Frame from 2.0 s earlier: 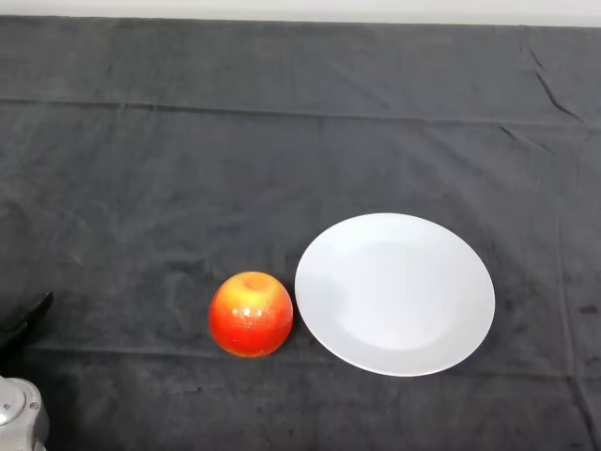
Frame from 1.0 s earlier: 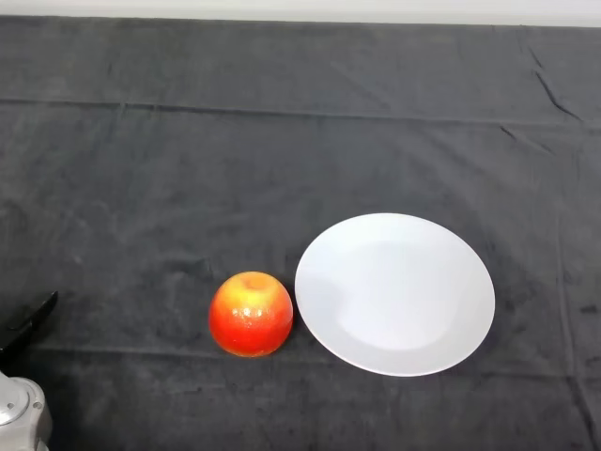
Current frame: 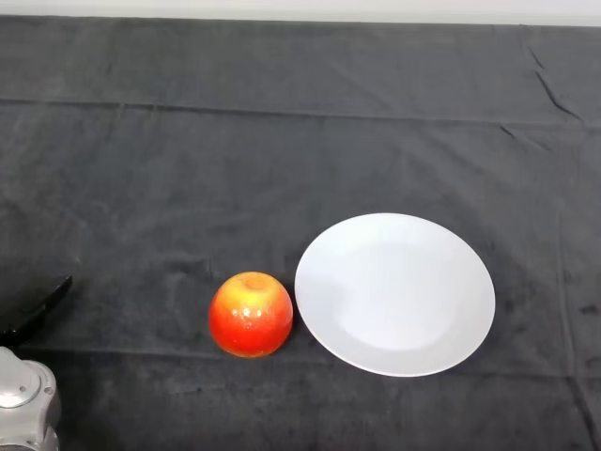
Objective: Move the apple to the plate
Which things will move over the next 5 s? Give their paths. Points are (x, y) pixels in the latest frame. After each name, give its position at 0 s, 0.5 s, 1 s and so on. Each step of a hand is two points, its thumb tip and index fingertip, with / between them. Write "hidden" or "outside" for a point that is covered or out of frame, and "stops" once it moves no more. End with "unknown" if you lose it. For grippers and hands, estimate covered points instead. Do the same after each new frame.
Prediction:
red and yellow apple: (251, 315) (251, 315) (251, 315) (251, 315) (251, 315) (251, 315) (251, 315) (251, 315) (251, 315) (249, 296) (247, 286)
black robot hand: (69, 279)/(0, 207) (82, 277)/(0, 199) (125, 260)/(0, 169) (161, 226)/(0, 100) (199, 253)/(52, 94) (246, 275)/(125, 85) (277, 319)/(197, 118) (297, 349)/(239, 147) (283, 370)/(231, 182) (280, 336)/(276, 246) (278, 327)/(272, 234)

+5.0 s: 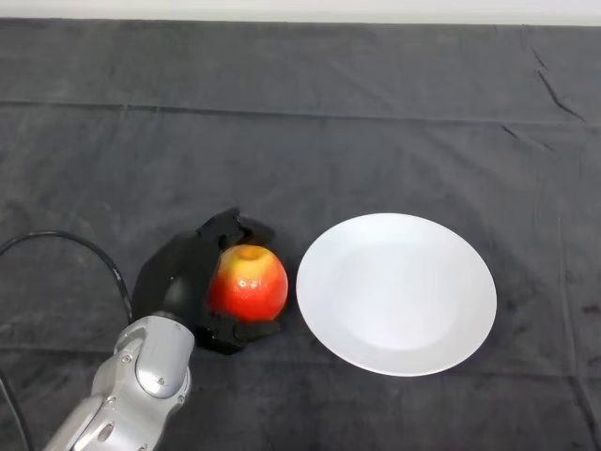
red and yellow apple: (247, 286) (252, 259) (269, 231) (312, 221) (354, 233) (386, 247) (379, 273) stops
black robot hand: (278, 327)/(272, 234) (285, 302)/(277, 206) (301, 274)/(292, 177) (343, 268)/(342, 166) (380, 282)/(389, 182) (408, 298)/(426, 200) (400, 321)/(419, 230) (395, 347)/(399, 179) (366, 277)/(346, 75) (274, 179)/(177, 0) (182, 120)/(14, 0)

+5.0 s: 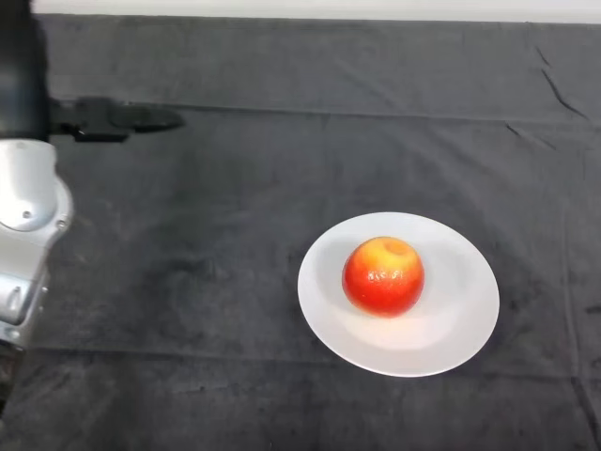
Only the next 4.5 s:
black robot hand: (182, 120)/(14, 0) (106, 84)/(0, 0) (21, 97)/(0, 0) outside outside outside outside outside outside outside

